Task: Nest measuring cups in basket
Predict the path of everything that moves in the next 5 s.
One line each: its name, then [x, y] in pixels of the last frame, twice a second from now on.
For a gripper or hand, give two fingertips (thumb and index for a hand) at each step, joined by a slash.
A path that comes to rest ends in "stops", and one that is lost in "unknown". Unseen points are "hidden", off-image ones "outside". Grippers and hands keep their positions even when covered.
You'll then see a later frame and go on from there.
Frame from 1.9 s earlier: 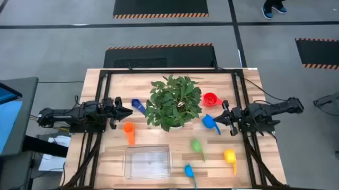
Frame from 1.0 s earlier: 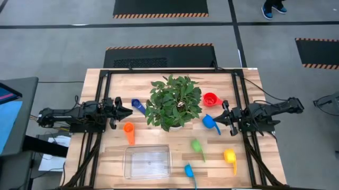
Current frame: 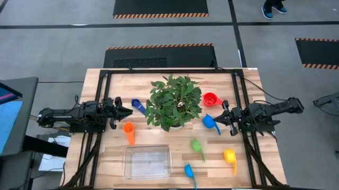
red measuring cup: [212, 100] [212, 100] [212, 100] [212, 100] [212, 100] [212, 100] [212, 100] [212, 100] [211, 101] [211, 94] [232, 73]
robot's left gripper: [133, 111]/[132, 113] [132, 109]/[132, 110] [132, 106]/[131, 107] [131, 105]/[131, 106] stops
robot's right gripper: [213, 121]/[212, 120] [213, 121]/[213, 120] [225, 110]/[224, 109] [232, 87]/[232, 86] [227, 81]/[227, 81] [217, 84]/[218, 84] [208, 90]/[210, 88] [210, 95]/[214, 91] [211, 99]/[214, 96] [213, 90]/[214, 90] [235, 70]/[236, 70]

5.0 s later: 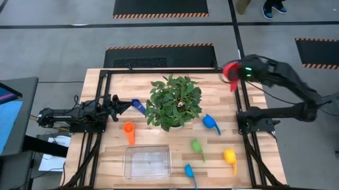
red measuring cup: [232, 73] [229, 96] [218, 148] [197, 181] [178, 174] [159, 166] [150, 162] [151, 162] [152, 162] [152, 162] [150, 160]
robot's left gripper: [131, 103]/[131, 104] [132, 106]/[132, 107] [133, 111]/[132, 112] stops
robot's right gripper: [235, 70]/[236, 70] [223, 93]/[223, 93] [217, 150]/[217, 149] [187, 178]/[187, 178] [150, 167]/[150, 167] [143, 158]/[143, 157] [150, 153]/[150, 153] [151, 155]/[151, 154] [151, 154]/[151, 153] [151, 156]/[152, 153] [150, 158]/[151, 153]

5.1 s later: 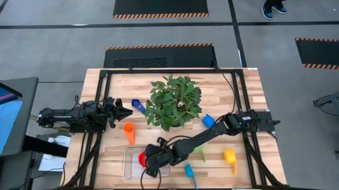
turquoise measuring cup: [190, 173] [190, 173] [189, 173] [187, 174] [185, 175] [182, 177] stops
robot's right gripper: [146, 159]/[148, 155] [172, 188]/[173, 185] [193, 156]/[193, 156] [219, 124]/[219, 124] [230, 114]/[231, 114] [220, 115]/[221, 115] [213, 108]/[214, 108] [210, 113]/[214, 111] [206, 120]/[210, 117] [203, 121]/[205, 120] [204, 115]/[205, 114]

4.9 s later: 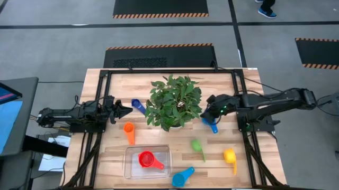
blue measuring cup: [210, 120] [209, 120] [209, 119] [209, 119] [209, 119] [209, 119] [209, 119] [210, 118] [211, 117] [208, 140] [180, 163]
human hand: outside outside outside [294, 24]/[296, 26] [294, 25]/[296, 28] [296, 29]/[298, 32] [296, 31]/[298, 33] outside outside outside outside
robot's right gripper: [199, 116]/[200, 116] [207, 116]/[208, 115] [211, 119]/[211, 119] [208, 121]/[209, 119] [206, 127]/[208, 120] [205, 125]/[208, 118] [205, 122]/[208, 116] [203, 120]/[205, 117] [204, 119]/[204, 119] [204, 138]/[204, 137] [174, 167]/[175, 167]

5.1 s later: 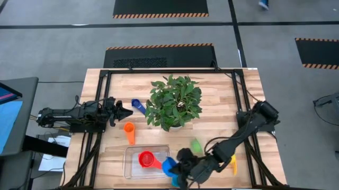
blue measuring cup: [173, 167] [163, 163] [154, 160] [149, 158] stops
robot's right gripper: [168, 170]/[168, 169] [147, 166]/[147, 166] [139, 166]/[139, 165] [143, 165]/[143, 164] [144, 166]/[145, 163] [144, 167]/[145, 164] [144, 168]/[145, 165] [143, 165]/[144, 162] [136, 173]/[136, 171] outside [185, 159]/[185, 159]

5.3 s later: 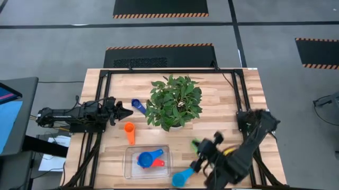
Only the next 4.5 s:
robot's left gripper: [133, 112]/[133, 113] [133, 108]/[133, 109] [132, 104]/[132, 105] stops
robot's right gripper: [192, 142]/[192, 142] [222, 118]/[223, 117] [222, 131]/[222, 130] [218, 128]/[219, 128] [210, 133]/[216, 128] [224, 143]/[231, 139] [230, 151]/[237, 149] [229, 153]/[236, 152] [224, 155]/[231, 153] [226, 155]/[229, 154]

